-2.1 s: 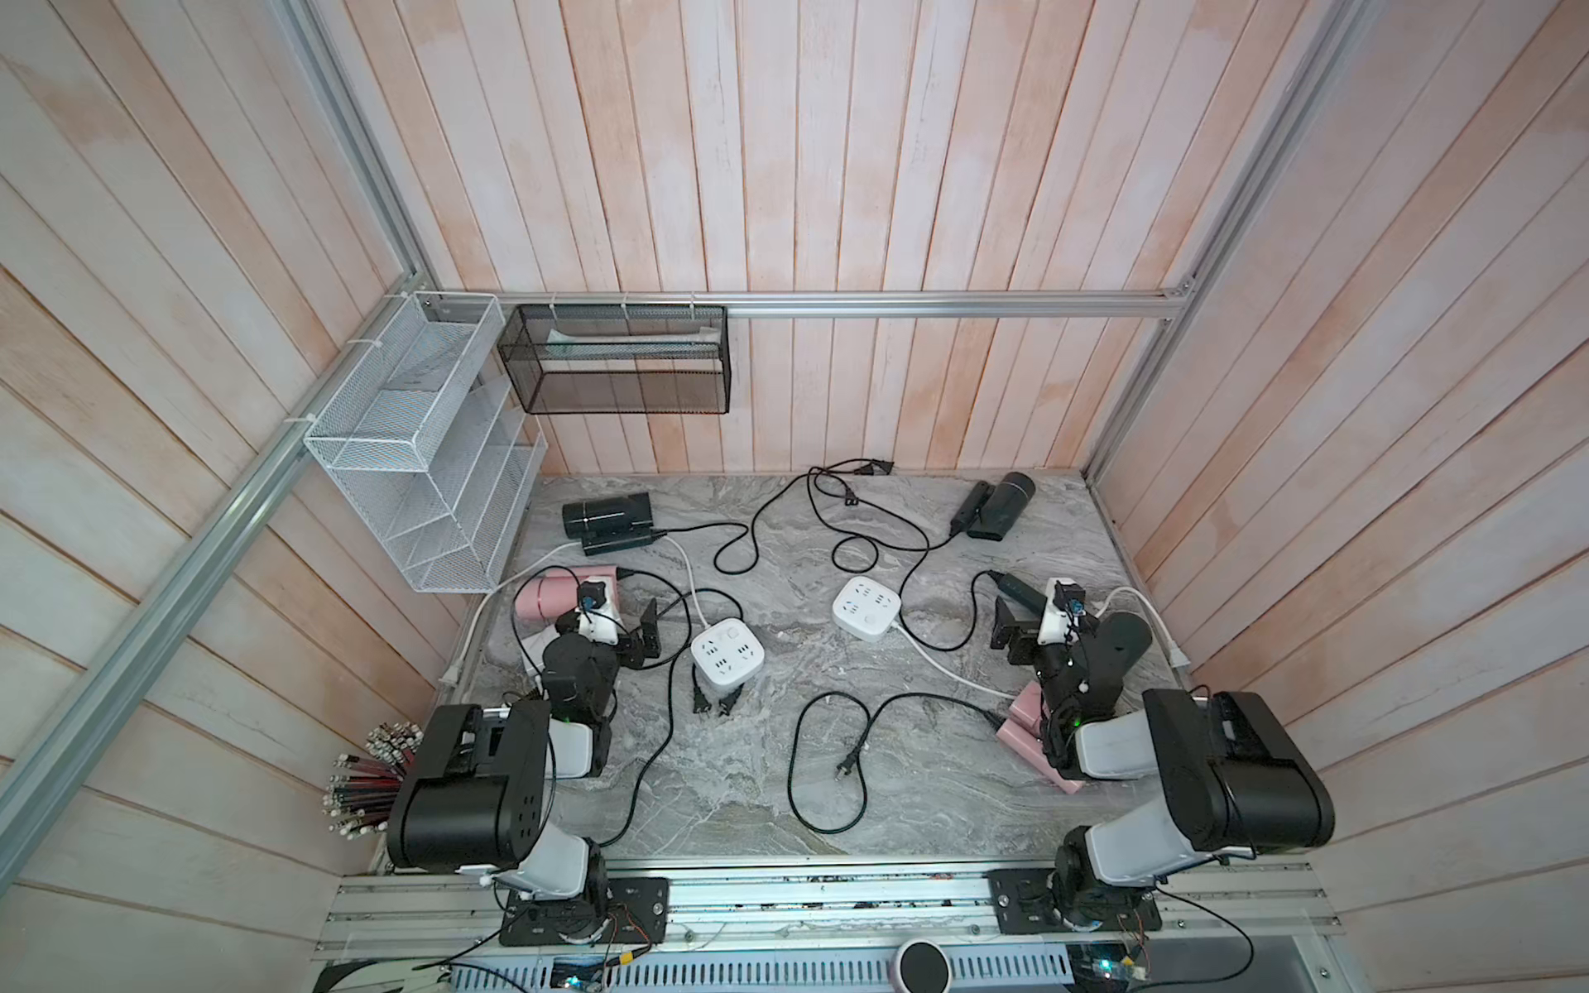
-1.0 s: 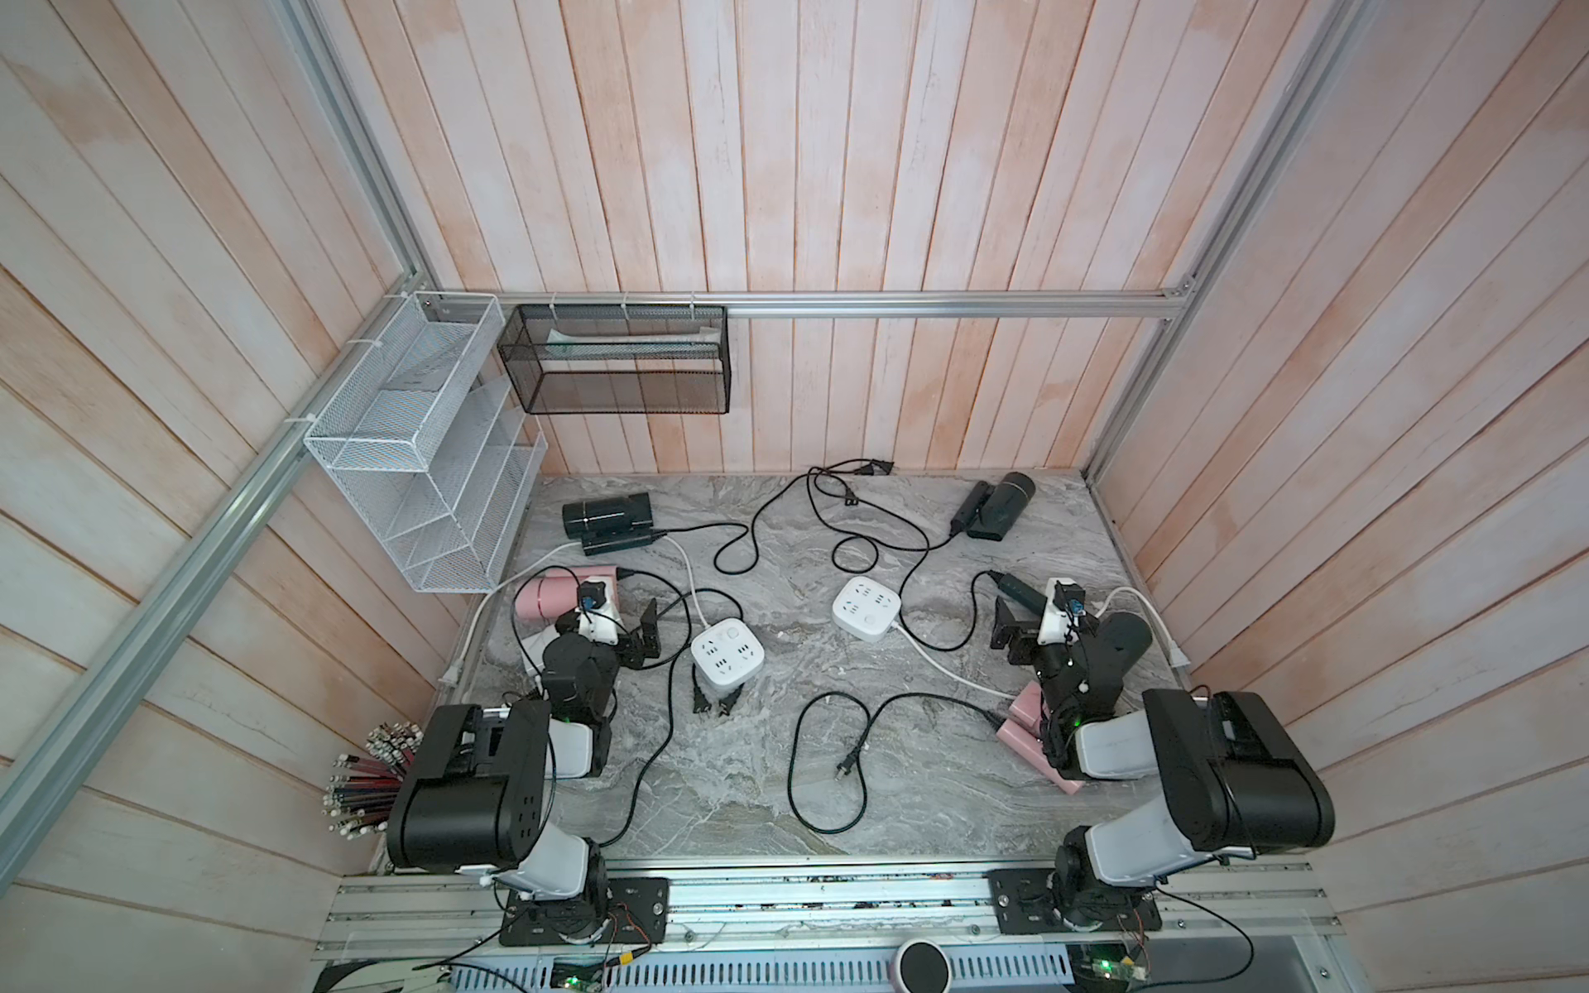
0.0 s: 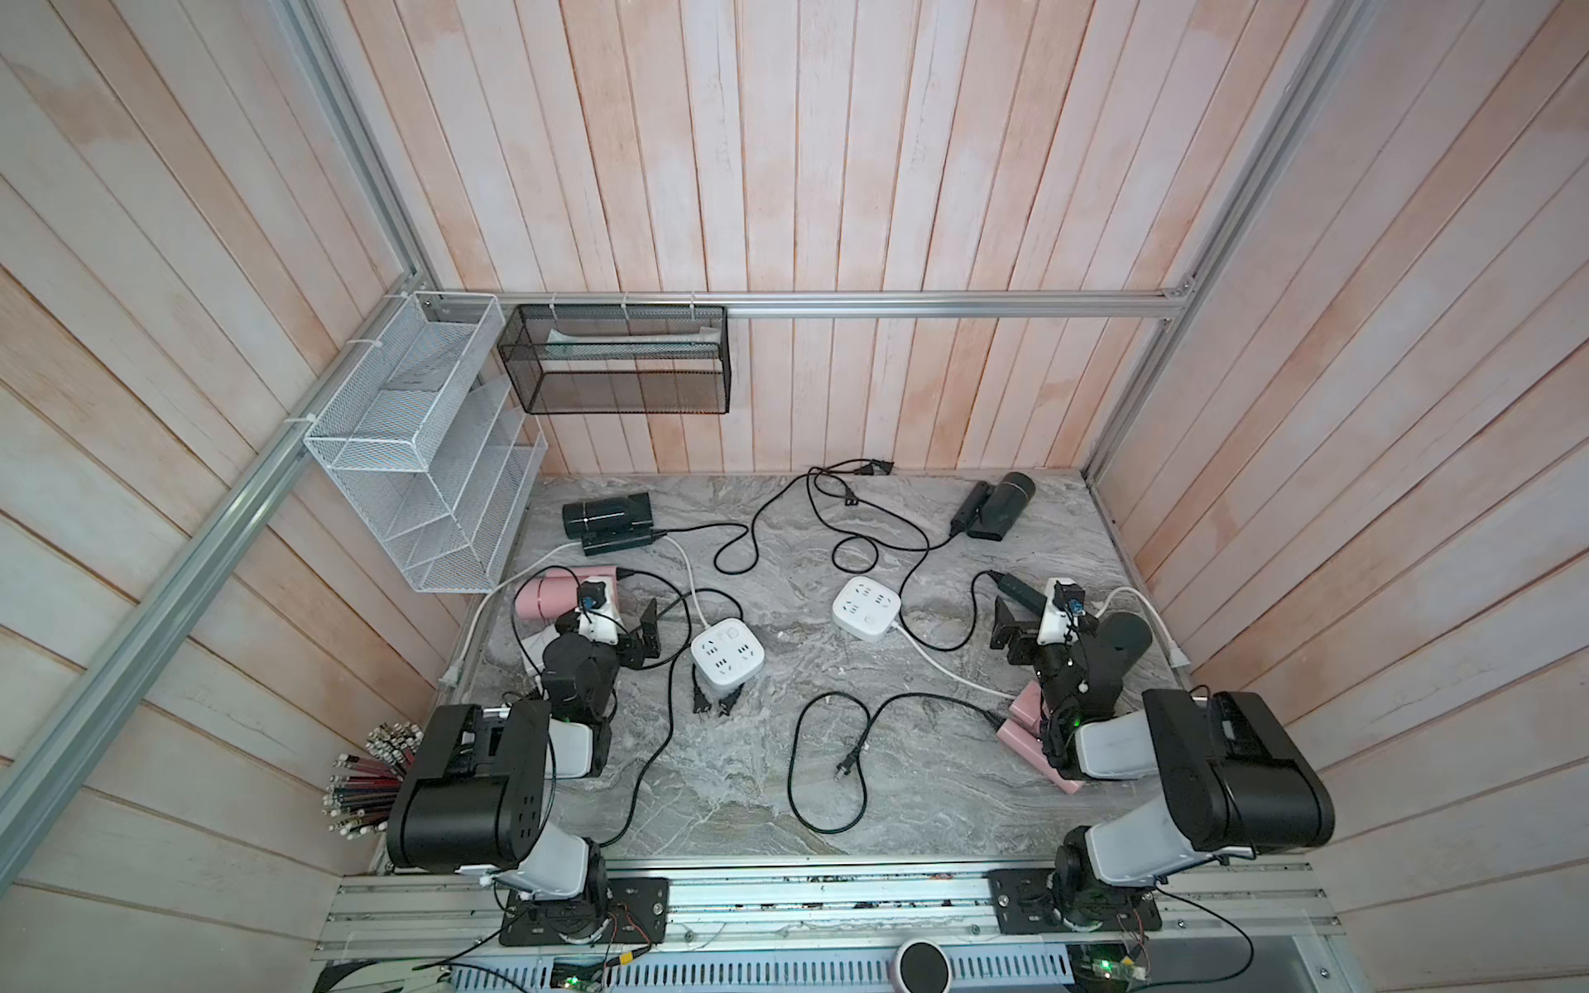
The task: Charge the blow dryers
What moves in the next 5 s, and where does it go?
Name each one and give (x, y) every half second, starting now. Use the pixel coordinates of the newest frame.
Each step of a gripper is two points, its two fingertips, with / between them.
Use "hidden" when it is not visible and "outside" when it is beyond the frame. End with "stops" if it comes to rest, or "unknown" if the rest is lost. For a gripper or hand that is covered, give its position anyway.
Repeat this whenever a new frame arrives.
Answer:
robot's left gripper: (595, 599)/(653, 602) (595, 599)/(653, 602) (596, 598)/(655, 601) (594, 576)/(656, 579) (633, 574)/(691, 571) (658, 656)/(707, 633) (676, 685)/(723, 658) (686, 677)/(730, 649) (682, 672)/(719, 643) (684, 669)/(716, 643) (693, 661)/(723, 637)
robot's right gripper: (997, 600)/(1058, 600) (997, 600)/(1058, 600) (1004, 597)/(1066, 601) (1014, 576)/(1078, 581) (1007, 555)/(1066, 565) (944, 603)/(996, 607) (885, 650)/(935, 643) (796, 659)/(830, 649) (762, 654)/(788, 651) (752, 654)/(773, 653) (751, 658)/(768, 658)

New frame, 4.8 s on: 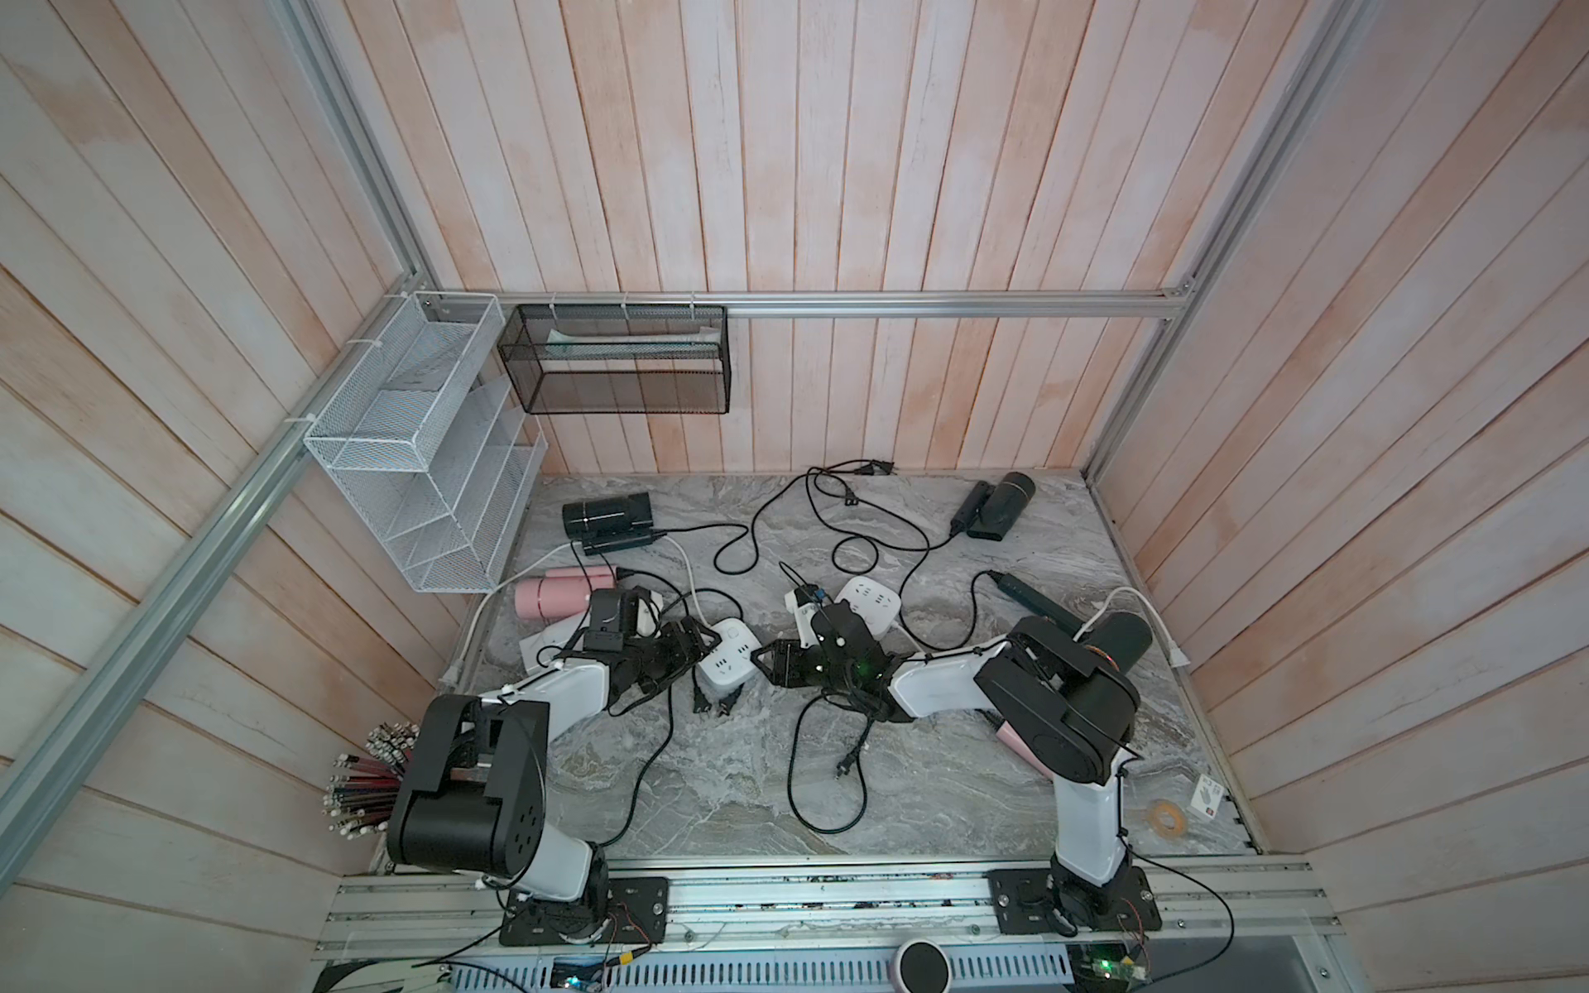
white square power strip: (727, 655) (727, 655) (733, 650) (741, 645) (746, 641) (749, 640) (757, 638) (768, 633) (776, 631) stops
robot's left gripper: (689, 664)/(720, 639) (697, 660)/(725, 637) (710, 661)/(739, 640) (729, 643)/(758, 624) (699, 636)/(735, 616) (700, 634)/(735, 616) (716, 636)/(751, 619) (734, 625)/(769, 610) (746, 623)/(780, 609) (750, 610)/(784, 595) (737, 594)/(773, 581)
robot's right gripper: (750, 658)/(770, 657) (750, 657)/(767, 657) (754, 653)/(771, 653) (770, 640)/(787, 641) (770, 641)/(789, 642) (766, 647)/(785, 648) (767, 644)/(787, 647) (782, 635)/(805, 640) (787, 629)/(810, 635) (787, 619)/(809, 624) (805, 609)/(830, 611)

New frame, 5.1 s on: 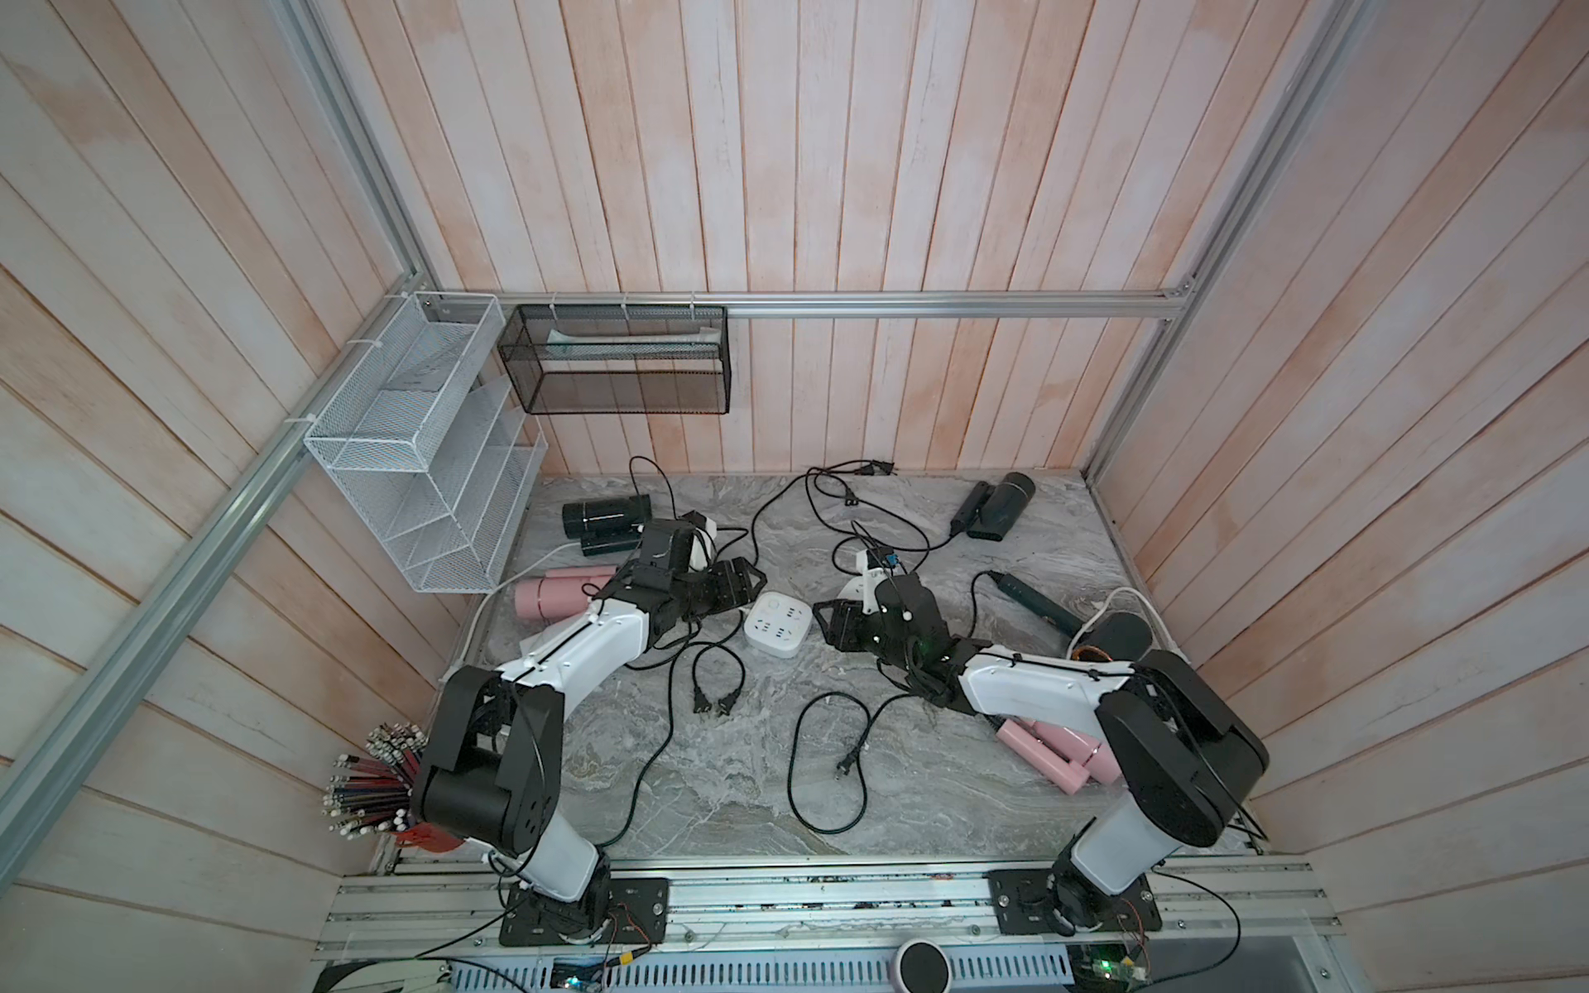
black blow dryer plug: (849, 496) (849, 496) (849, 496) (849, 496) (849, 496) (849, 497) (843, 501) (824, 509) (809, 511) (797, 509) (785, 509)
robot's left gripper: (728, 591)/(765, 579) (720, 557)/(747, 550) (741, 543)/(766, 545) (744, 567)/(763, 572) (746, 563)/(760, 567) (752, 566)/(755, 567) (738, 551)/(741, 552) (684, 545)/(686, 545) (644, 509)/(648, 509) (635, 504)/(637, 503) (601, 511)/(604, 510)
robot's right gripper: (813, 608)/(839, 609) (849, 601)/(880, 598) (859, 607)/(890, 603) (860, 608)/(890, 605) (862, 617)/(893, 614) (864, 621)/(894, 618) (867, 624)/(897, 622) stops

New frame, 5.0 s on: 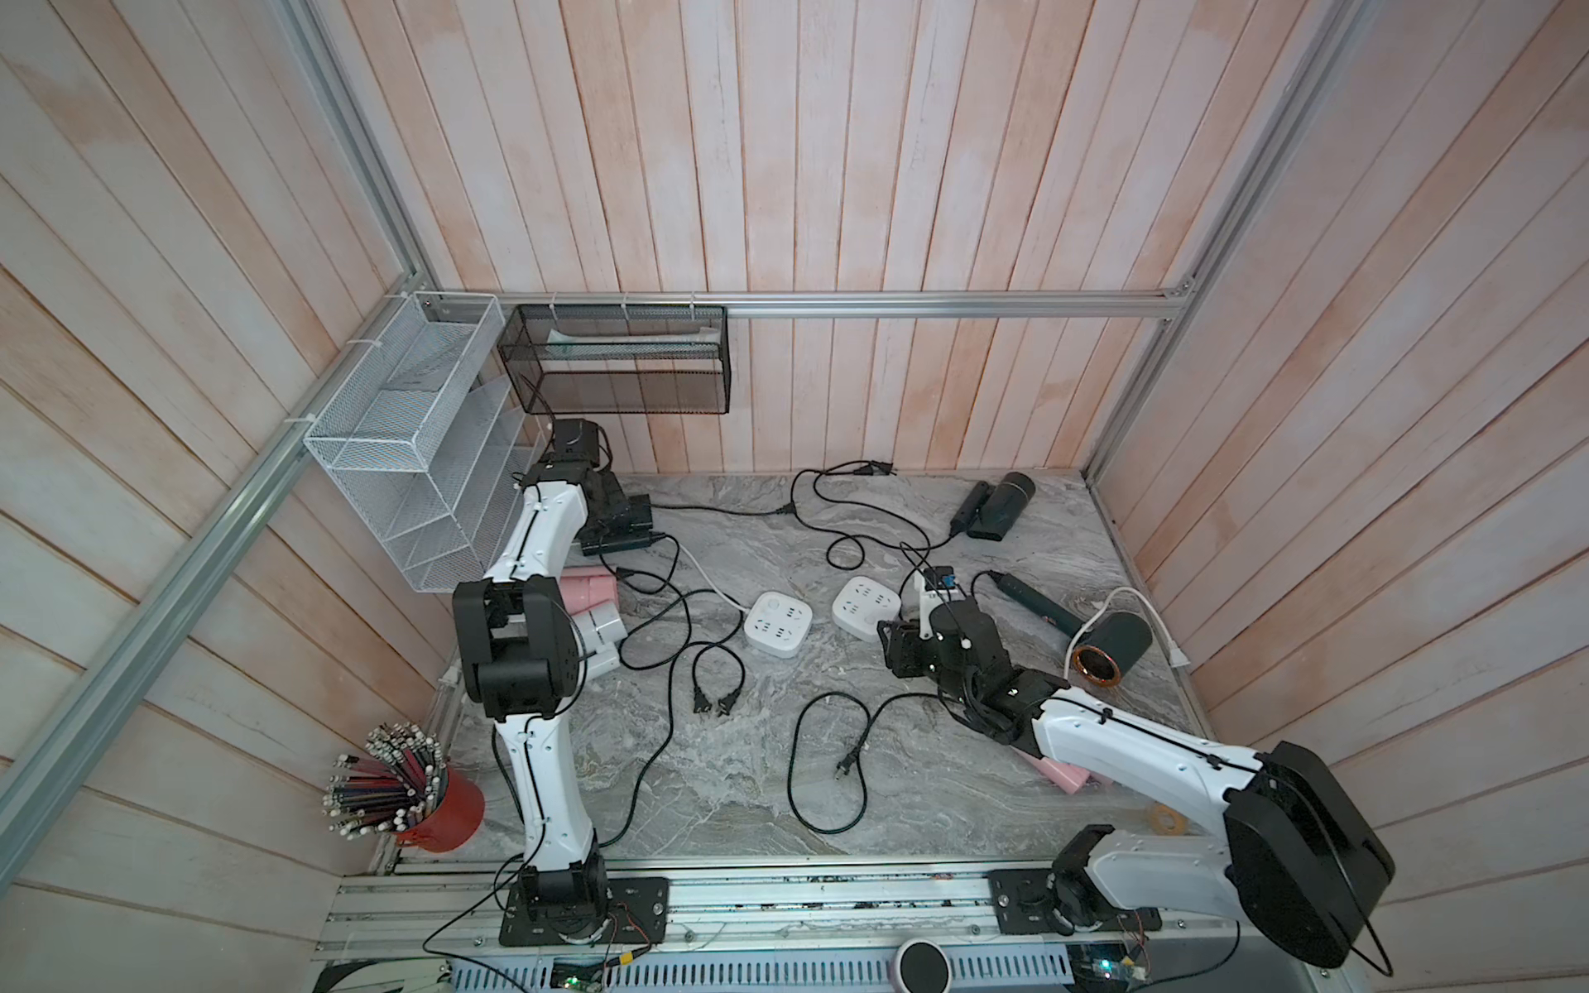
robot's left gripper: (601, 511)/(603, 510) (602, 508)/(610, 504) (626, 507)/(647, 500) (677, 489)/(703, 487) (667, 505)/(694, 507) (659, 521)/(681, 523) (657, 522)/(677, 523) (663, 526)/(670, 527) (690, 530)/(694, 530) (663, 518)/(668, 518) (663, 555)/(667, 554)

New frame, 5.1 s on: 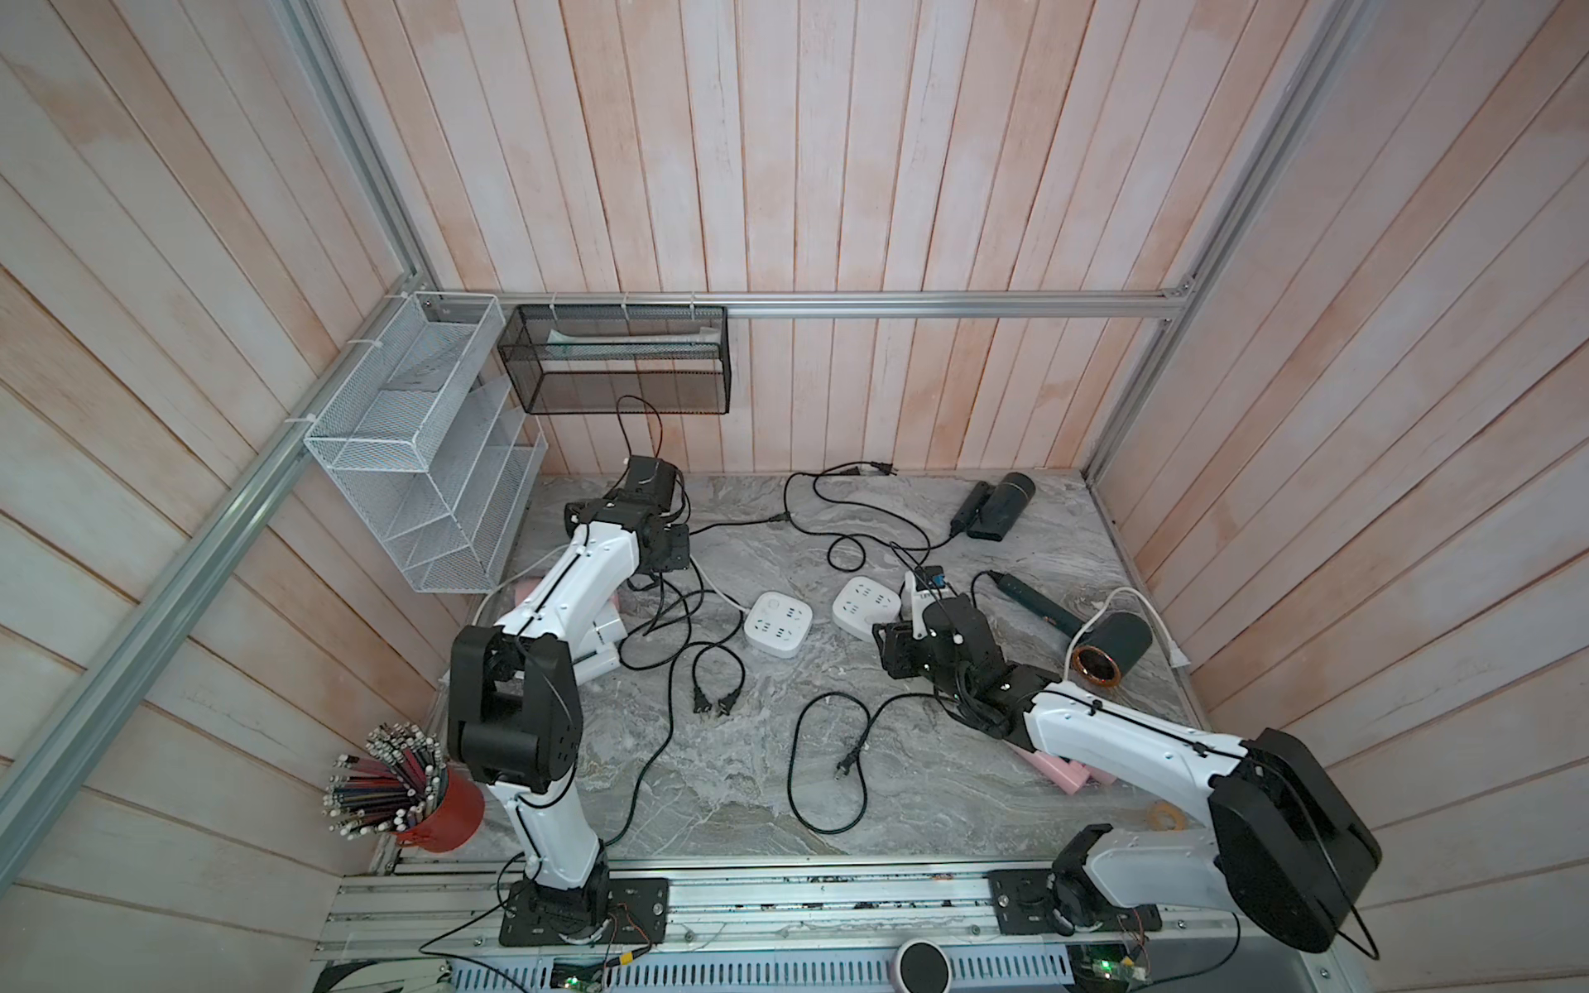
black blow dryer plug: (780, 516) (769, 523) (737, 548) (732, 552) (735, 551) (735, 551) (735, 551) (738, 551) (743, 553) (748, 562) (765, 566)
robot's left gripper: (661, 556)/(665, 556) (658, 547)/(662, 547) (628, 567)/(632, 566) (621, 555)/(630, 554) (646, 553)/(660, 549) (702, 546)/(723, 536) (720, 542)/(740, 531) (733, 552)/(749, 541) (740, 549)/(747, 544) (741, 558)/(747, 554) (762, 560)/(767, 557)
robot's right gripper: (874, 628)/(901, 626) (869, 625)/(897, 622) (868, 624)/(896, 621) (869, 626)/(897, 624) (862, 629)/(889, 625) (858, 624)/(885, 620) (861, 621)/(888, 617) (864, 624)/(891, 620) (869, 627)/(896, 623) (862, 631)/(888, 628) (830, 605)/(852, 605)

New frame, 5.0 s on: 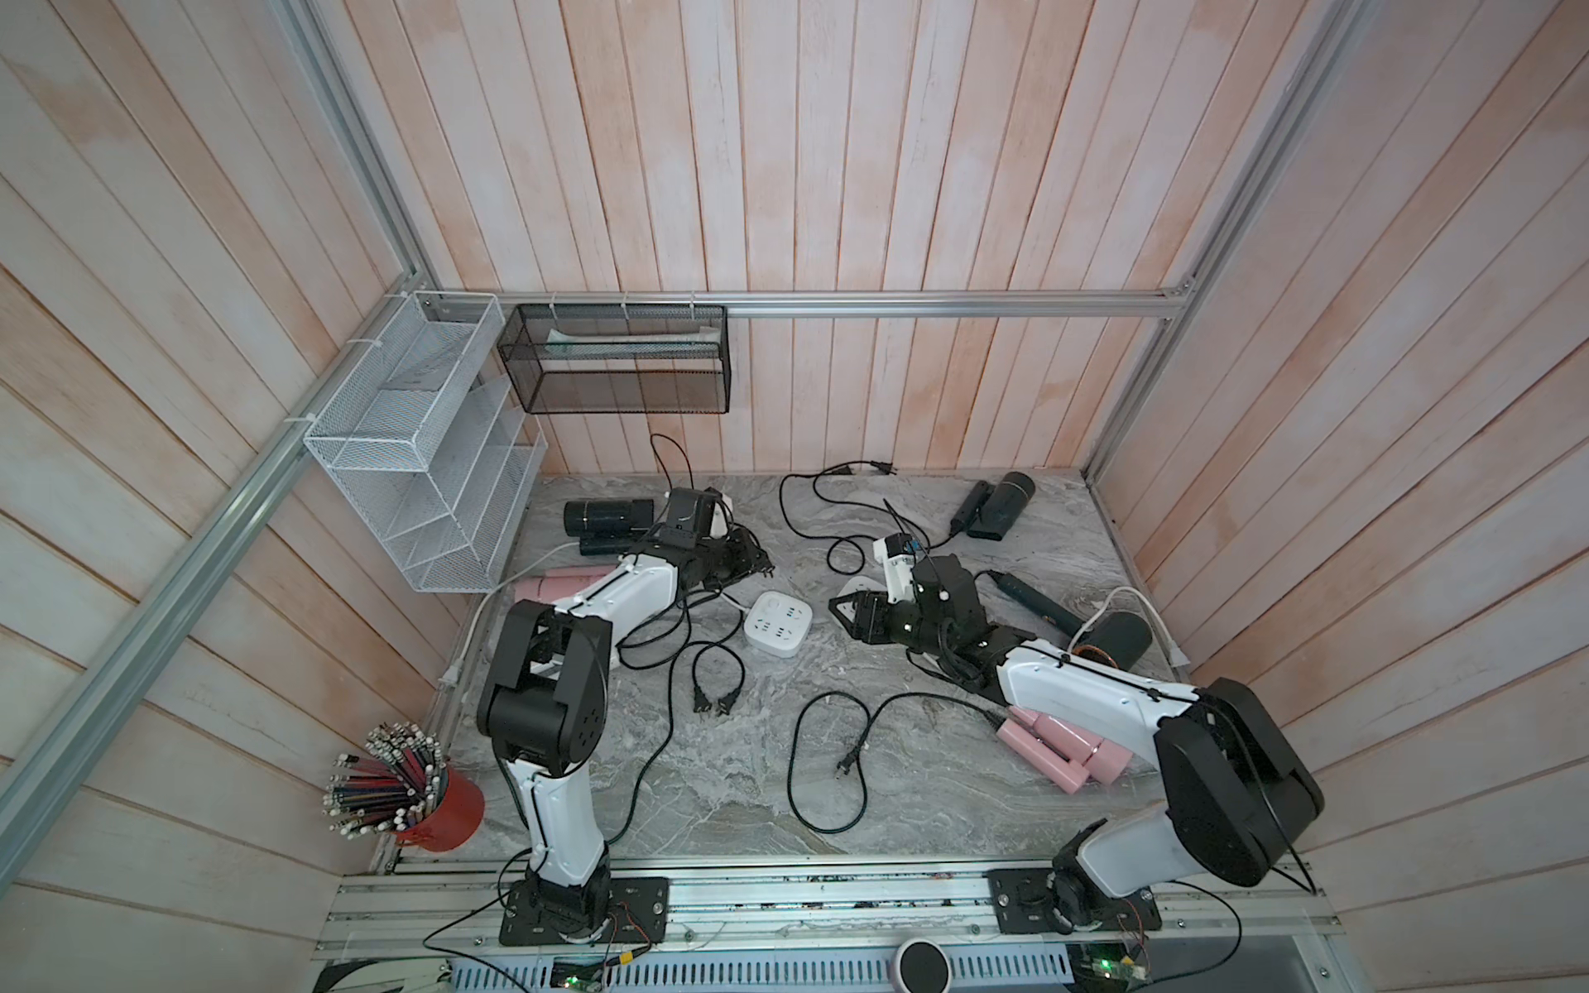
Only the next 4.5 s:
black blow dryer plug: (765, 566) (800, 593) (814, 616) (807, 649) stops
robot's left gripper: (762, 560)/(767, 557) (801, 592)/(807, 590) (812, 611)/(817, 608) (801, 647)/(808, 642) (791, 656)/(803, 648) (761, 643)/(773, 635) (756, 640)/(768, 633) (753, 640)/(765, 633) (758, 634)/(769, 627) (785, 642)/(797, 637)
robot's right gripper: (830, 604)/(852, 605) (833, 606)/(853, 608) (814, 638)/(836, 635) (816, 641)/(839, 637) (814, 650)/(837, 646) (808, 664)/(830, 663) (800, 657)/(819, 656) (793, 655)/(810, 654) (803, 662)/(812, 661) (802, 665)/(808, 663)

